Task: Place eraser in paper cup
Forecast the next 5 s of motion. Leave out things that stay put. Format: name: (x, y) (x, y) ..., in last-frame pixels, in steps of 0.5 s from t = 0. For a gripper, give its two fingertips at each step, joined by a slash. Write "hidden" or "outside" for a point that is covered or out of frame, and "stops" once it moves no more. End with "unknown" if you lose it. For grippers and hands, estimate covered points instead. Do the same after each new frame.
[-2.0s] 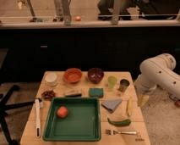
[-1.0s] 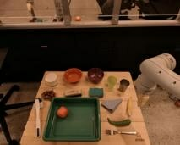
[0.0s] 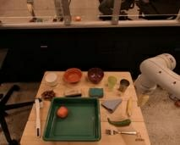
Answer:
robot's right gripper: (139, 106)/(134, 85) (135, 103)/(133, 83) (122, 98)/(121, 78) (110, 96)/(109, 76) (102, 96)/(100, 77) (102, 97)/(100, 77) (94, 98)/(92, 78) (87, 96)/(85, 78) (82, 93)/(80, 76) (81, 93)/(79, 76) (79, 94)/(77, 78)

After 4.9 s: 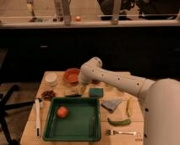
whiteboard eraser: (73, 93) (73, 94) (73, 94) (73, 95) (73, 95) (74, 94) (75, 92) (75, 90) (73, 87) (68, 85) (64, 83)
robot's right gripper: (79, 94)/(77, 78) (78, 96)/(77, 80) (77, 99)/(75, 83) (77, 100)/(74, 85) (75, 95)/(74, 90) (75, 93)/(75, 89) (76, 90)/(75, 87) (75, 87)/(75, 83) (73, 85)/(72, 81) (68, 80)/(67, 76) (66, 79)/(66, 76)

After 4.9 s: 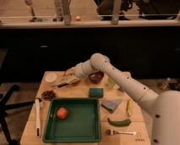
whiteboard eraser: (64, 83) (63, 82) (62, 80) (58, 76) (54, 75) (51, 74) (48, 73) (47, 74) (47, 75) (48, 76) (48, 76)
robot's right gripper: (66, 79)/(66, 76) (66, 79)/(66, 76) (65, 78)/(65, 74) (63, 74)/(63, 70) (58, 71)/(58, 67) (55, 71)/(55, 67) (51, 71)/(52, 68) (50, 72)/(50, 69) (50, 74)/(50, 70) (51, 74)/(51, 71) (51, 75)/(52, 70)

